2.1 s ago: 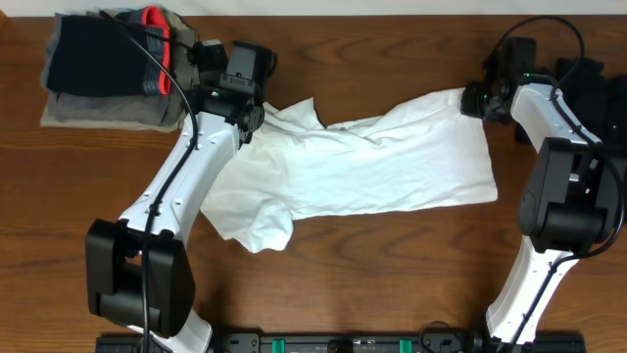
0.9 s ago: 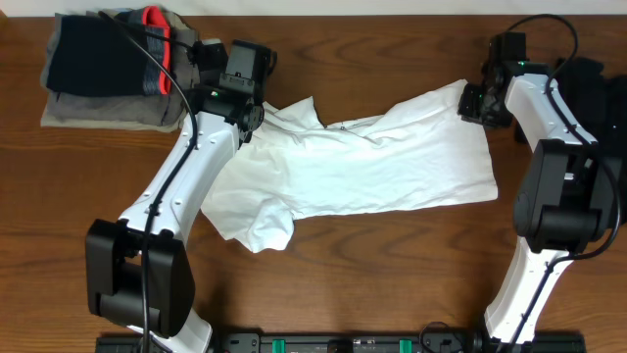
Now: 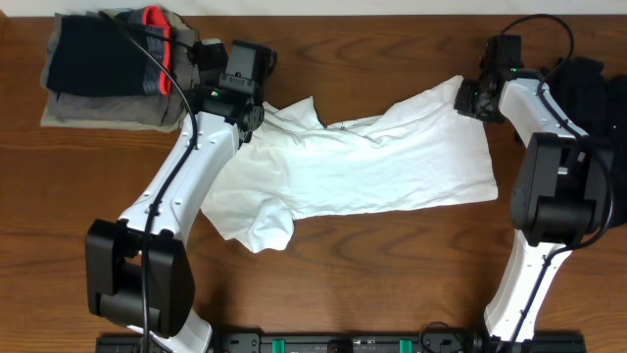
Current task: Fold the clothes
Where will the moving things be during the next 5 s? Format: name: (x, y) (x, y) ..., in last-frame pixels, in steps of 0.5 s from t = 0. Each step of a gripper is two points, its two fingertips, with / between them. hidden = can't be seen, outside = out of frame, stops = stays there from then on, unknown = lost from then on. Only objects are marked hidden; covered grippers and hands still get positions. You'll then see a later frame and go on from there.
white t-shirt: (351, 167) (351, 167) (351, 166) (359, 158) (371, 156) (387, 165) (403, 174) (384, 187) stops
robot's left gripper: (199, 94)/(200, 94) (199, 94)/(200, 94) (199, 94)/(200, 94) (199, 93)/(200, 93) (192, 82)/(193, 82) (169, 92)/(171, 91) (212, 196)/(214, 196) (233, 192)/(243, 190) (258, 146)/(282, 146) (290, 150)/(315, 156) (292, 149)/(316, 155)
robot's right gripper: (465, 106)/(474, 109) (462, 109)/(471, 112) (460, 109)/(460, 109) (474, 91)/(474, 91) (558, 44)/(558, 44) (562, 59)/(562, 59) (565, 69)/(565, 69) (566, 68)/(566, 68) (567, 67)/(567, 67) stops

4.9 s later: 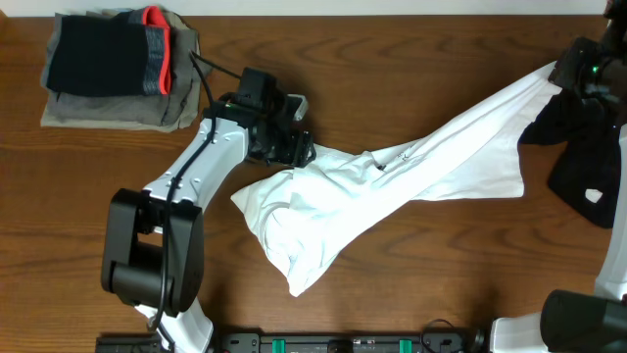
white t-shirt: (384, 187) (384, 187) (385, 180) (380, 133) (374, 113) (340, 160) (395, 202) (514, 230) stops
robot's left gripper: (292, 148)/(316, 155) (296, 157)/(316, 161) (306, 151)/(306, 151) (246, 58)/(246, 59) (158, 38)/(160, 38) (47, 111)/(50, 111) outside (184, 48)/(185, 48) (306, 126)/(316, 131) (348, 172)/(374, 189) (355, 191)/(388, 203)
robot's right gripper: (568, 63)/(568, 63) (569, 63)/(569, 63) (569, 63)/(569, 63) (569, 62)/(569, 62) (621, 59)/(621, 59) outside outside (601, 71)/(601, 71) (599, 71)/(599, 71) (598, 72)/(598, 72) (596, 76)/(596, 76)

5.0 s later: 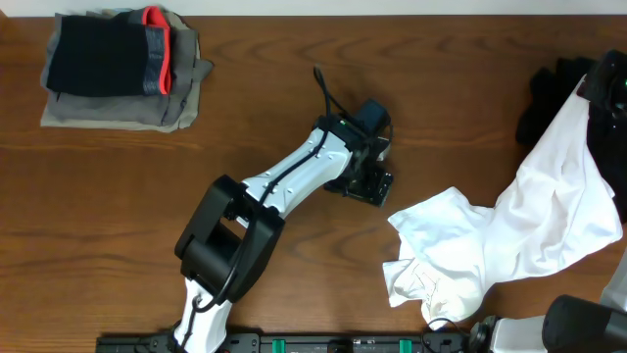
white t-shirt: (514, 230) (514, 230) (514, 230) (514, 230) (514, 230) (514, 230) (513, 229) (470, 180) (417, 130) (382, 127) (358, 155)
robot's left gripper: (355, 191)/(388, 203) (376, 192)/(401, 221) (384, 204)/(396, 238) (393, 199)/(396, 236) (397, 214)/(395, 244) (404, 214)/(402, 239) (402, 213)/(402, 214) (353, 148)/(353, 149) (263, 49)/(264, 50) (164, 51)/(166, 52) (97, 102)/(99, 102)
robot's right gripper: (596, 76)/(596, 76) (595, 78)/(595, 78) (595, 79)/(595, 79) (594, 80)/(594, 80) (594, 80)/(594, 80) (594, 82)/(594, 82) (594, 82)/(594, 82) (593, 78)/(593, 78) (582, 58)/(582, 58) (604, 43)/(604, 43) outside

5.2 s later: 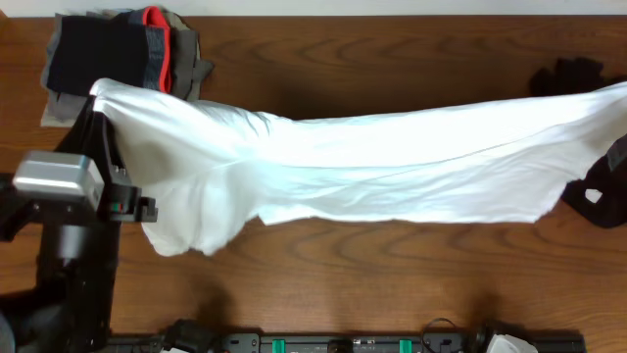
white t-shirt: (350, 165) (376, 158) (395, 148) (397, 140) (395, 137) (394, 135) (394, 134) (395, 133) (390, 131) (382, 126) (370, 120)
robot's left gripper: (91, 103)/(93, 103) (188, 33)/(190, 33) (256, 10)/(257, 10) (280, 11)/(281, 12) outside (218, 64)/(264, 71) (222, 112)/(246, 114) (246, 127)/(266, 128) (255, 132)/(261, 133) (235, 114)/(236, 114) (199, 54)/(234, 54)
robot's right gripper: outside (602, 60)/(602, 60) (536, 38)/(536, 38) (483, 34)/(483, 34) outside (464, 35)/(506, 44) (464, 50)/(497, 57) (464, 54)/(495, 61) stops

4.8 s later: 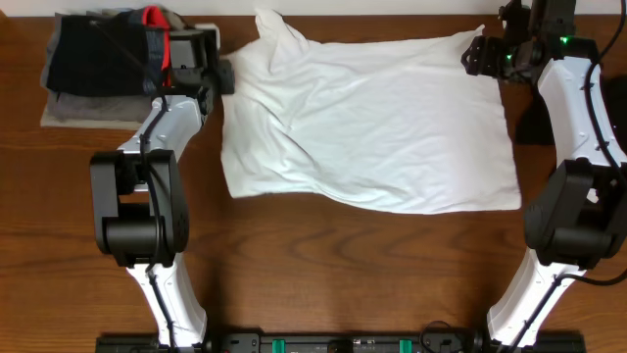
white t-shirt: (371, 121) (368, 120) (368, 120) (368, 120) (365, 122) (355, 129) stops
robot's left gripper: (216, 61)/(220, 61) (194, 110)/(237, 108) (200, 178)/(243, 168) (224, 182)/(245, 175) (234, 187)/(235, 187) (221, 134)/(227, 133) (214, 172)/(253, 160) (216, 199)/(254, 198) (235, 208)/(267, 210) (243, 200)/(265, 202) (258, 198)/(273, 200)
robot's right gripper: (463, 58)/(495, 63) (461, 73)/(494, 80) (473, 108)/(506, 118) (474, 101)/(510, 112) (474, 101)/(511, 112) (474, 100)/(510, 111) (464, 100)/(501, 109) stops

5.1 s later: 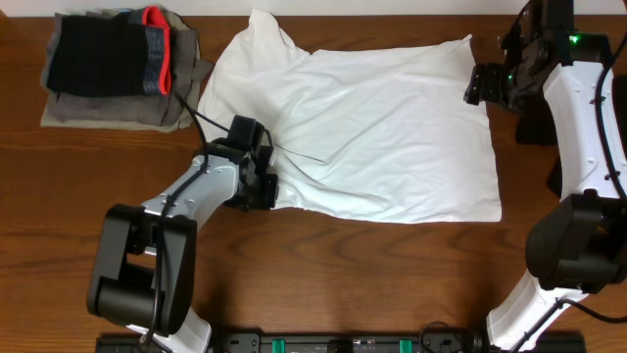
white t-shirt: (354, 129) (346, 137) (339, 145) (333, 151) (332, 152) (330, 153) (330, 153) (330, 153) (331, 150) stops
robot's left gripper: (263, 198)/(271, 199) (247, 219)/(248, 219) (240, 223)/(241, 223) (237, 241)/(267, 232) (228, 264)/(272, 247) (249, 292)/(275, 278) (239, 290)/(264, 277) (249, 277)/(259, 272) (252, 264)/(253, 263) (243, 229)/(244, 228) (230, 216)/(231, 216)
robot's right gripper: (465, 96)/(504, 105) (466, 103)/(503, 112) (465, 116)/(500, 125) (465, 125)/(500, 136) (465, 105)/(501, 116) (465, 95)/(502, 106) (463, 95)/(500, 106) (462, 93)/(500, 103) (464, 115)/(495, 124) (477, 133)/(516, 147) (451, 204)/(484, 219)

